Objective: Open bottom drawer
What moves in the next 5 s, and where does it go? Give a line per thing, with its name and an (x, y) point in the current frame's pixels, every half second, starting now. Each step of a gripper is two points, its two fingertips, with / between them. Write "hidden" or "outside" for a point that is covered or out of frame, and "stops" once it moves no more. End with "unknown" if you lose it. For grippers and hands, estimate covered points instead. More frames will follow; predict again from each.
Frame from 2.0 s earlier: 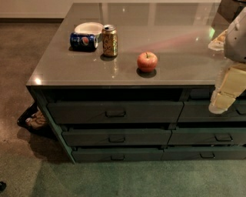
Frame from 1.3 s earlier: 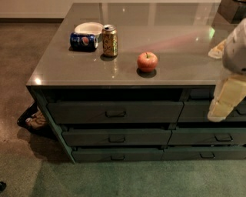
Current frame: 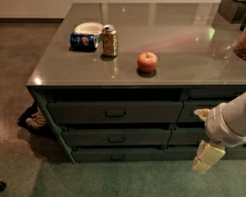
robot gripper with yellow fingers: (195, 112)/(196, 170) (191, 124)/(193, 179) (187, 135)/(189, 187) (185, 139)/(186, 190) (180, 150)/(180, 195) (175, 154)/(176, 195) (171, 159)/(173, 195) (157, 162)/(161, 195) (147, 164)/(151, 195) (150, 171)/(153, 195) (150, 173)/(153, 195)

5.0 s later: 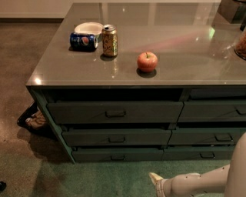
robot gripper with yellow fingers: (150, 173)/(153, 195) (146, 168)/(147, 195) (143, 166)/(142, 195) (140, 165)/(140, 195) (140, 164)/(138, 195) (139, 162)/(137, 195) (134, 162)/(133, 195) (128, 160)/(127, 194) (121, 158)/(121, 192) (119, 160)/(118, 194) (114, 162)/(113, 193)

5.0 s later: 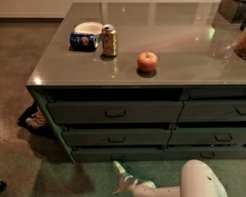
robot gripper with yellow fingers: (114, 162)/(113, 193) (113, 159)/(113, 191) (111, 152)/(112, 182) (112, 147)/(112, 176) (111, 146)/(111, 175) (109, 146)/(110, 175) (108, 147)/(108, 177) (111, 150)/(111, 183) (112, 151)/(112, 185) stops

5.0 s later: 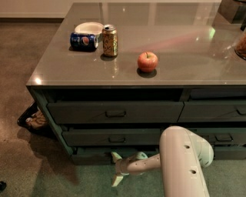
dark gray drawer with black handle: (118, 157) (118, 158) (118, 158) (118, 160) (118, 161) stops
robot gripper with yellow fingers: (112, 152)/(113, 187) (114, 155)/(114, 189) (113, 155)/(114, 189) (114, 162)/(115, 195) (113, 163)/(115, 195) (111, 158)/(114, 194) (108, 156)/(112, 191) (116, 157)/(118, 192) (120, 160)/(121, 195) (120, 161)/(122, 195) (120, 163)/(122, 195)

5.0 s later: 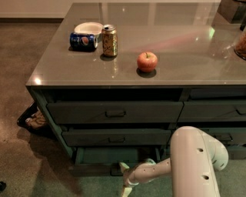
robot gripper with yellow fingers: (120, 163)/(122, 195) (120, 164)/(122, 195) (120, 166)/(123, 195) (120, 168)/(124, 195) (121, 172)/(126, 195) (116, 170)/(121, 195) (114, 172)/(119, 195) stops

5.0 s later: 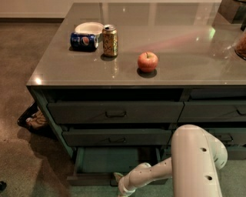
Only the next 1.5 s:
robot gripper with yellow fingers: (114, 173)/(119, 195) (113, 174)/(119, 195) (113, 176)/(119, 195) (113, 179)/(120, 195)

